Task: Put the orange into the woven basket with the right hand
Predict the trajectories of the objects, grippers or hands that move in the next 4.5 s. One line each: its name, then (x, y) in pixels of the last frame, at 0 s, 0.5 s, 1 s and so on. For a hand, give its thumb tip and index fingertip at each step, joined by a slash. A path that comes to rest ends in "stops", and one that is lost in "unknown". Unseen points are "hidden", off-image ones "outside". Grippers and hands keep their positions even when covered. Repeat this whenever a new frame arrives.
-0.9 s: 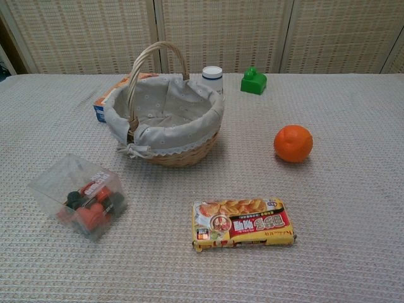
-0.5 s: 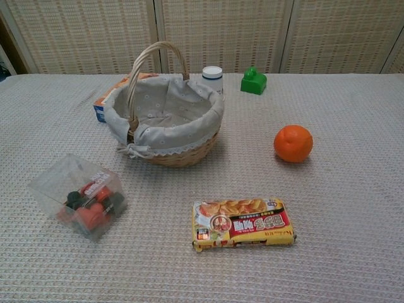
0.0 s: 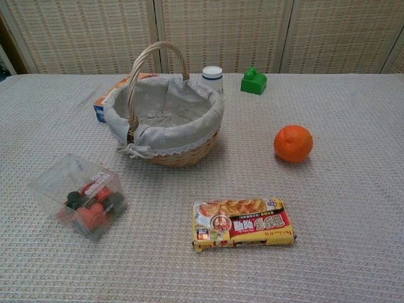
orange: (293, 143) (293, 143) (293, 143) (294, 145) (277, 133) (234, 75) (197, 82) (181, 126) (159, 127) (169, 125)
right robot hand: outside (370, 156)/(348, 88) (314, 166)/(296, 105) (291, 159)/(281, 127) (265, 140)/(261, 119) (220, 82)/(219, 57) (182, 90)/(181, 66) (171, 102)/(173, 77) (226, 94)/(229, 68) (389, 121)/(394, 92)

